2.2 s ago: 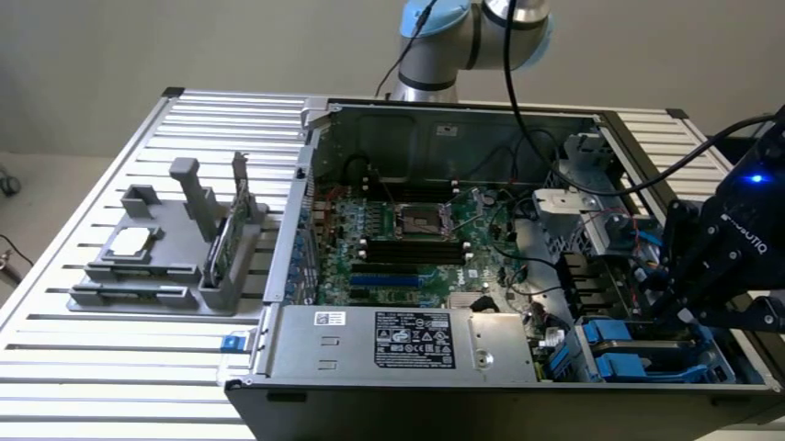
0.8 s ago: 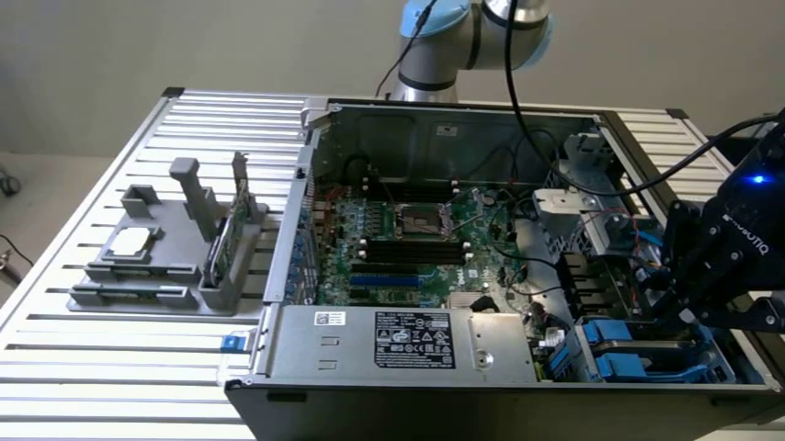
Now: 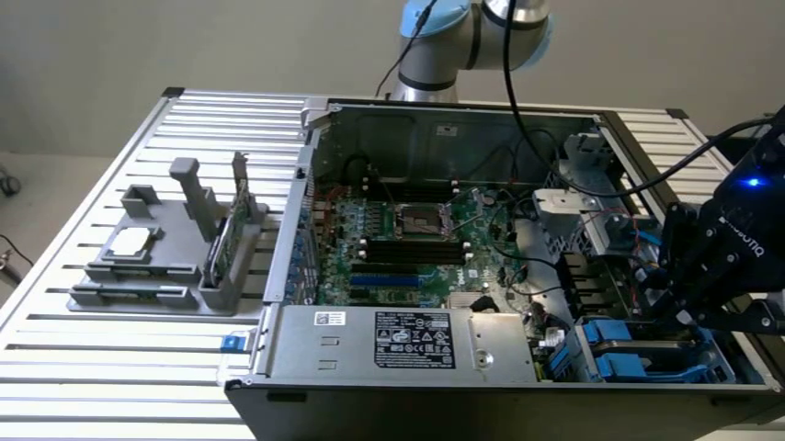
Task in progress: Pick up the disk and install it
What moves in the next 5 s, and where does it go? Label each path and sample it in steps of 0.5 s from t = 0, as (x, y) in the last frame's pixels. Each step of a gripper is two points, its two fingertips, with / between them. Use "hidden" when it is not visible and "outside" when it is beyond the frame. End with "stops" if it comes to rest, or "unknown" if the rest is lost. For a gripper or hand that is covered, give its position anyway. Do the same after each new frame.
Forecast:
gripper: (659, 328)/(655, 321) (658, 328)/(654, 321) (658, 328)/(654, 321) (658, 328)/(654, 321) (665, 332)/(654, 312) (674, 324)/(662, 304) (689, 312)/(676, 290) (699, 302)/(684, 281) (687, 295)/(673, 274) (673, 287)/(660, 266) (668, 286)/(655, 266)

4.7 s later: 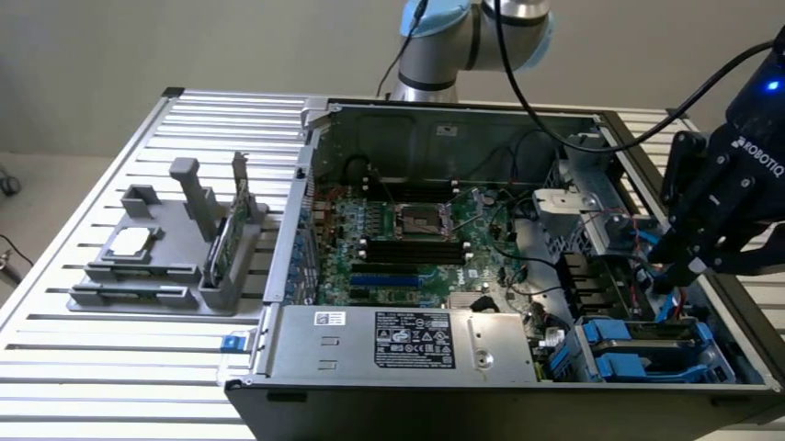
gripper: (669, 285)/(657, 265) (668, 288)/(655, 267) (662, 291)/(650, 271) (658, 293)/(647, 273) (656, 295)/(645, 275) (654, 296)/(644, 277) (650, 290)/(646, 285) (647, 292)/(644, 286) (645, 292)/(642, 286) (645, 294)/(642, 288) (646, 301)/(643, 295)

